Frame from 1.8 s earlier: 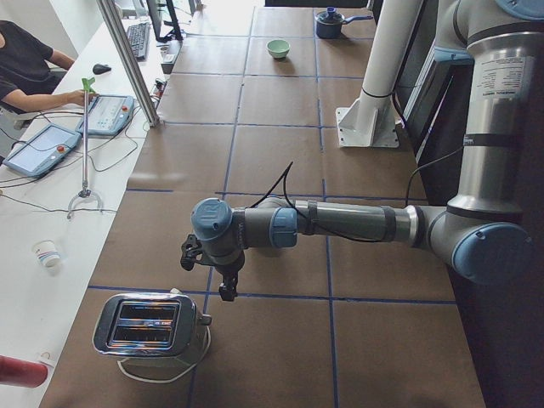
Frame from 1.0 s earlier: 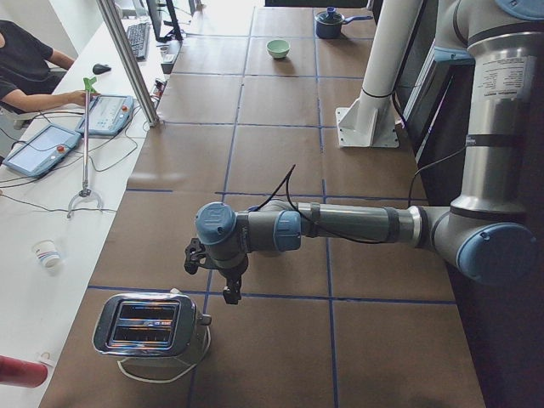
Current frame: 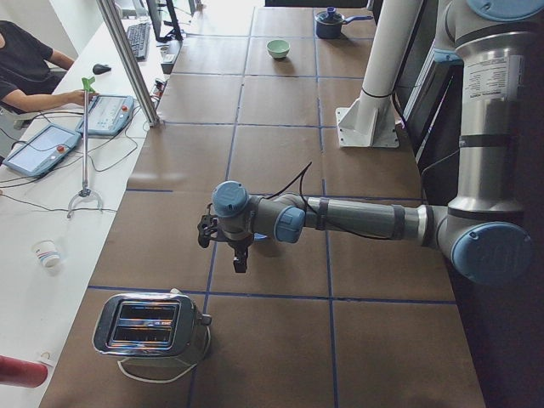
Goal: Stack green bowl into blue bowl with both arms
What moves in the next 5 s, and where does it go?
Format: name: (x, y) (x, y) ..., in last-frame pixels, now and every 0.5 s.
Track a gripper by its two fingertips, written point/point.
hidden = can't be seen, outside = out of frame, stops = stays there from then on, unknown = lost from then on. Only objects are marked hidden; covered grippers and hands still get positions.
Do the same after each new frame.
blue bowl: (258, 229) (258, 229) (258, 229) (258, 227) (261, 213) (264, 162) (267, 117) (271, 117) stops
robot's left gripper: (245, 268)/(247, 241) (258, 255)/(258, 231) (262, 251)/(262, 229) (264, 243)/(264, 237) (266, 222)/(266, 221) (258, 162)/(257, 161) (275, 125)/(275, 124) (277, 125)/(277, 124) (276, 130)/(275, 127) (272, 127)/(267, 114) (273, 123)/(267, 107)

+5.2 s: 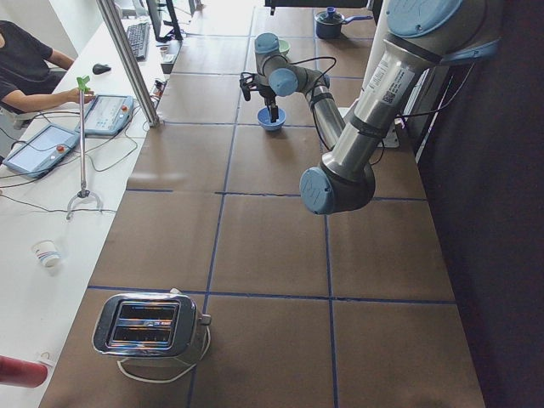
green bowl: (278, 48) hidden hidden hidden hidden hidden hidden hidden (263, 83) (271, 105) hidden
robot's left gripper: (274, 123)/(268, 106) (273, 123)/(269, 107) (272, 124)/(268, 108) (272, 124)/(268, 108) (272, 124)/(268, 107) (272, 125)/(268, 108) (266, 144)/(266, 127) (253, 174)/(258, 156) (239, 193)/(246, 175) stops
robot's right gripper: (271, 16)/(272, 12) (274, 35)/(276, 30) (277, 43)/(278, 38) (278, 47)/(279, 42) (279, 47)/(279, 46) (273, 44)/(273, 44) (262, 49)/(262, 49) (256, 69)/(256, 69) (267, 93)/(267, 93) (273, 101)/(273, 101) (272, 104)/(272, 103)

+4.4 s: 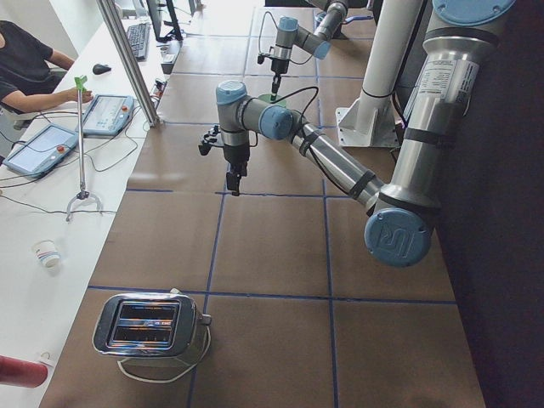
green bowl: (271, 105) hidden hidden hidden (271, 116) stops
robot's left gripper: (237, 196)/(244, 178) (237, 196)/(244, 178) (237, 197)/(244, 179) (235, 201)/(242, 181) (219, 229)/(229, 206) (215, 274)/(224, 245) (237, 303)/(243, 272) (240, 308)/(246, 277) stops
robot's right gripper: (272, 100)/(272, 100) (273, 103)/(273, 103) (269, 104)/(271, 100) (260, 90)/(263, 84) (253, 62)/(253, 55) (252, 36)/(249, 29) (260, 24)/(257, 17) (262, 18)/(261, 11) (265, 7)/(265, 1) (269, 1)/outside (270, 1)/outside

